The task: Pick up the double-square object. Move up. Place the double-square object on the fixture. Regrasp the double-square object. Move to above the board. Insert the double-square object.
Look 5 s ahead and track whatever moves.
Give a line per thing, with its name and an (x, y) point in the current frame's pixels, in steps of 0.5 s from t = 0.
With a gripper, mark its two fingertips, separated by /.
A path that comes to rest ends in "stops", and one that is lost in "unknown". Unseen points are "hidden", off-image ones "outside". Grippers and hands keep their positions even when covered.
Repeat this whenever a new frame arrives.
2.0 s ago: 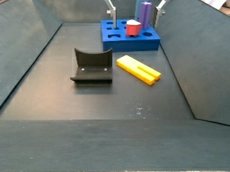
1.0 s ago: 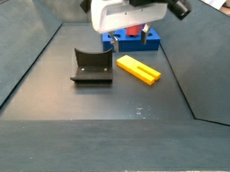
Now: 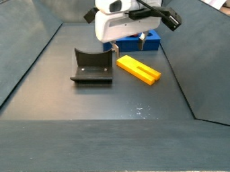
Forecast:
yellow double-square object: (138, 69) (138, 69) (138, 69) (139, 70) (139, 69) (140, 68) (139, 63) (140, 52) (142, 38) (143, 24) (128, 28)
gripper: (118, 56)/(138, 49) (121, 61)/(139, 53) (118, 65)/(136, 57) (122, 64)/(132, 59) (124, 64)/(132, 60) (124, 62)/(132, 59) (124, 57)/(132, 53) (123, 45)/(132, 42) (124, 31)/(133, 28) (125, 14)/(135, 12) (114, 21)/(126, 20)

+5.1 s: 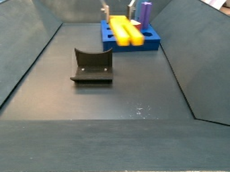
yellow double-square object: (124, 29) (109, 31) (98, 30) (93, 27) (95, 27) (96, 27) (96, 30) (96, 50) (95, 54) stops
gripper: (111, 21)/(124, 21) (101, 23)/(114, 23) (92, 21)/(105, 21) (87, 14)/(100, 15) (87, 12)/(100, 12) (88, 10)/(101, 10) (89, 13)/(101, 13) (89, 34)/(101, 34) (89, 41)/(101, 41) (83, 40)/(108, 41) (78, 22)/(106, 22)

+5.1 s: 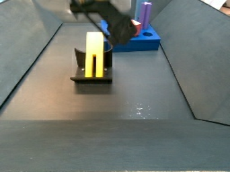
gripper: (78, 17)/(106, 18) outside outside outside outside outside outside outside (76, 2)/outside (79, 26)/(107, 24) (81, 43)/(107, 41)

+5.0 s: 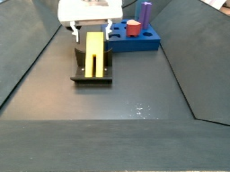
yellow double-square object: (95, 55) (96, 40) (97, 25) (99, 6) (116, 1) hidden hidden hidden (115, 0) (115, 5) (114, 10)
gripper: (81, 43)/(107, 41) (90, 36)/(101, 35) (90, 15)/(103, 14) outside outside outside outside outside outside outside outside

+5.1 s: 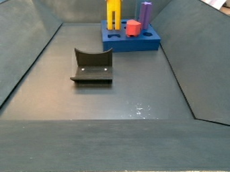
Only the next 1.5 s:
yellow double-square object: (114, 11) (114, 12) (113, 18) (114, 22)
gripper: outside (109, 1)/(118, 1) (108, 9)/(117, 8) (109, 14)/(118, 13)

